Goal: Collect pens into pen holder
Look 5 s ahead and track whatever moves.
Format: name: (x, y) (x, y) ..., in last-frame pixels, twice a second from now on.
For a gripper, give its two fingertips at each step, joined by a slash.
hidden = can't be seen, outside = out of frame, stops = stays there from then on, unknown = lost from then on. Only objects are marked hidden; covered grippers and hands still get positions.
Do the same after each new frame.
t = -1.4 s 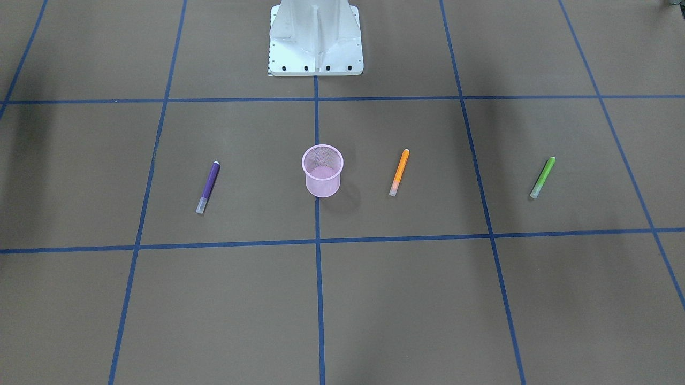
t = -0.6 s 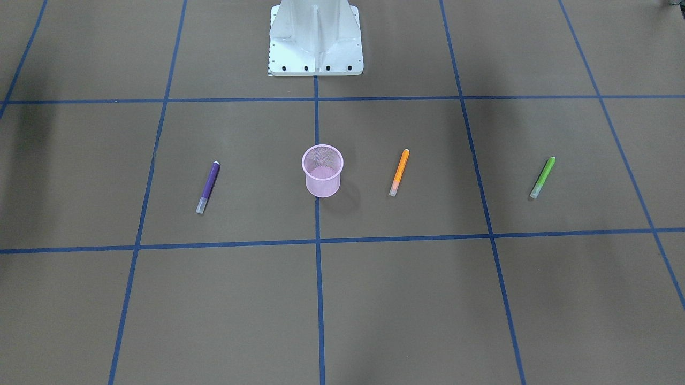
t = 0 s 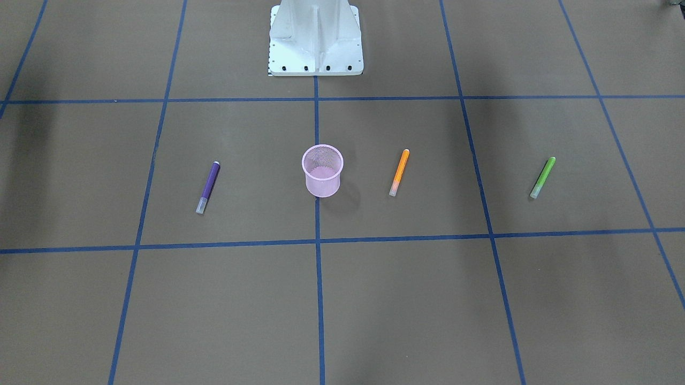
robot's left gripper: outside outside/(683, 118) outside/(665, 120) (658, 136)/(622, 127) (628, 146)/(591, 137) (618, 147)/(581, 137) (614, 146)/(577, 135) stops

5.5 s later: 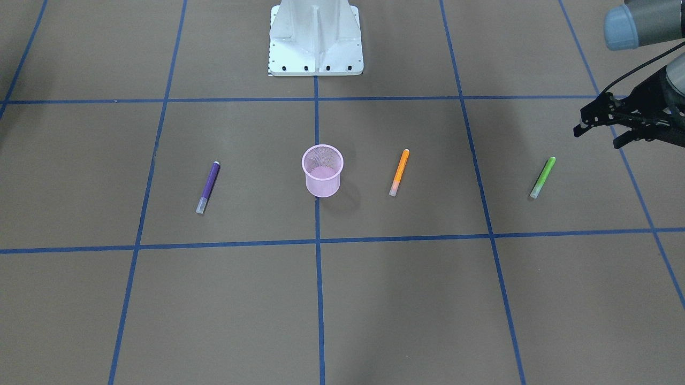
yellow pen: hidden hidden hidden hidden hidden hidden hidden hidden hidden (249, 189) (272, 181)
robot's left gripper: (613, 146)/(576, 134) (613, 145)/(576, 134) (613, 144)/(576, 133) (613, 144)/(576, 132) (612, 143)/(575, 132) (589, 148)/(551, 137) (521, 158)/(483, 147) (473, 157)/(436, 146) (458, 161)/(421, 150) (448, 162)/(411, 153) (446, 160)/(409, 153)
robot's right gripper: outside outside outside outside outside outside outside (38, 213)/(32, 213) (147, 216)/(141, 215) (233, 202)/(226, 201) (278, 188)/(270, 187)

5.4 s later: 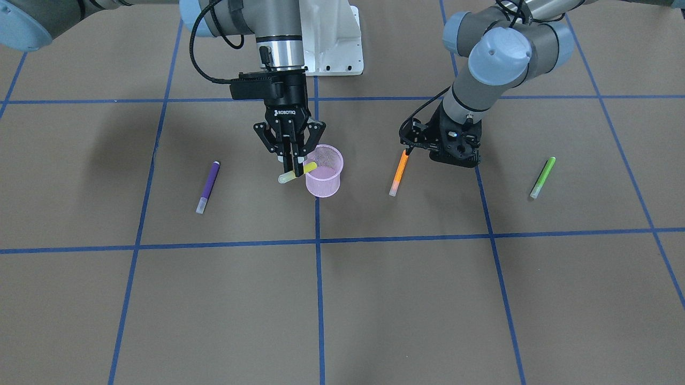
yellow pen: (298, 172) (305, 165) (312, 160) (316, 164) (321, 168) stops
robot's left gripper: (445, 160)/(409, 152) (445, 160)/(408, 152) (445, 160)/(408, 152) (443, 159)/(407, 151) (432, 159)/(396, 151) (427, 169)/(393, 160) (422, 180)/(391, 168) (411, 184)/(388, 175) (407, 181)/(389, 174) stops
robot's right gripper: (298, 177)/(290, 176) (308, 168)/(300, 168) (315, 162)/(307, 162) (321, 160)/(304, 161) (323, 154)/(298, 157) (281, 157)/(258, 160) (247, 167)/(224, 168) (219, 172)/(196, 173) (205, 173)/(182, 174) stops

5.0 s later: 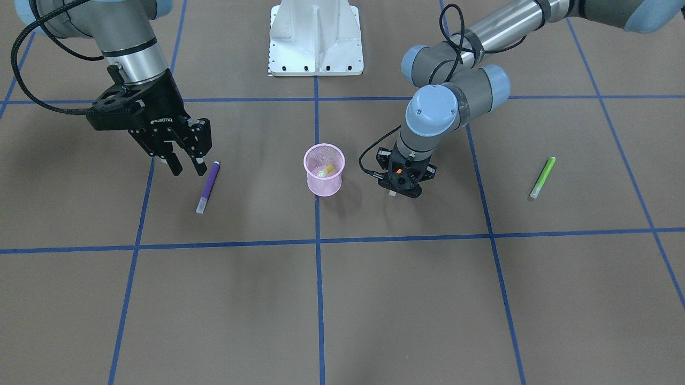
orange pen: (399, 172) (399, 173) (395, 169) (382, 156) (369, 143) (354, 140) (338, 139) (323, 139) (317, 145) (318, 155) (322, 169)
robot's left gripper: (405, 180)/(392, 176) (405, 181)/(393, 176) (402, 180)/(395, 177) (394, 166)/(388, 163) (378, 151)/(371, 148) (347, 148)/(340, 144) (333, 149)/(326, 145) (318, 142)/(311, 139) (318, 150)/(311, 146) (319, 159)/(312, 156) (343, 155)/(307, 139)
robot's right gripper: (204, 173)/(181, 174) (203, 174)/(181, 174) (203, 174)/(180, 175) (192, 176)/(169, 176) (180, 179)/(157, 179) (179, 181)/(156, 181) (177, 184)/(154, 183) (180, 186)/(149, 184) (182, 184)/(141, 182) (182, 186)/(141, 182) (189, 183)/(149, 180)

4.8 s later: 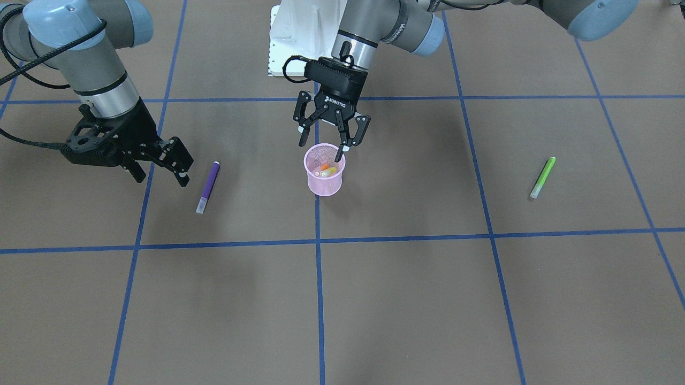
purple pen: (208, 187) (208, 187) (208, 187) (208, 187) (208, 187) (207, 187) (205, 186) (208, 185) (233, 179) (271, 178) (296, 167)
robot's left gripper: (332, 161)/(305, 149) (373, 146)/(334, 128) (427, 147)/(387, 131) (446, 144)/(405, 129) (446, 145)/(405, 130) (445, 146)/(405, 131) (445, 146)/(404, 131) (445, 145)/(404, 131) (459, 145)/(420, 130) (473, 149)/(435, 134) (470, 158)/(434, 143)
robot's right gripper: (185, 185)/(144, 181) (196, 183)/(157, 179) (212, 182)/(176, 178) (216, 193)/(186, 188) (219, 194)/(192, 189) (220, 191)/(199, 187) (211, 192)/(202, 190) (209, 189)/(203, 188) (237, 182)/(231, 182) (280, 181)/(272, 181) (306, 167)/(299, 168)

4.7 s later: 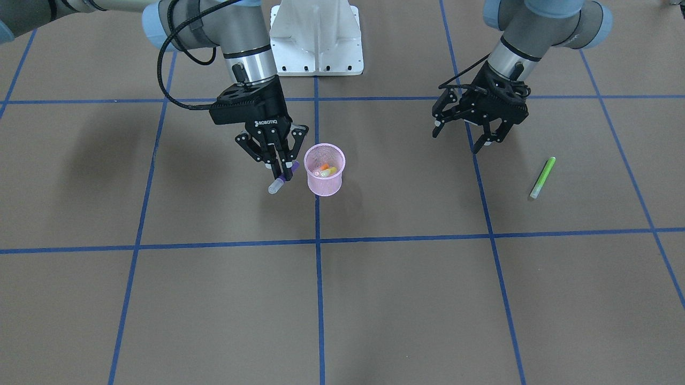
purple pen: (284, 178) (302, 162) (310, 156) (314, 159) (320, 164) (324, 168) stops
robot's left gripper: (472, 152)/(435, 137) (470, 159)/(434, 143) (469, 159)/(433, 143) (473, 159)/(437, 144) (521, 166)/(483, 151) (576, 185)/(540, 167) (570, 194)/(537, 175) (562, 196)/(533, 178) (553, 193)/(536, 183) (549, 192)/(533, 183) (546, 191)/(532, 182)
robot's right gripper: (289, 179)/(282, 180) (312, 160)/(304, 162) (316, 157)/(309, 158) (323, 154)/(308, 158) (322, 132)/(282, 144) (236, 152)/(198, 158) (131, 173)/(98, 170) (76, 175)/(40, 175) stops

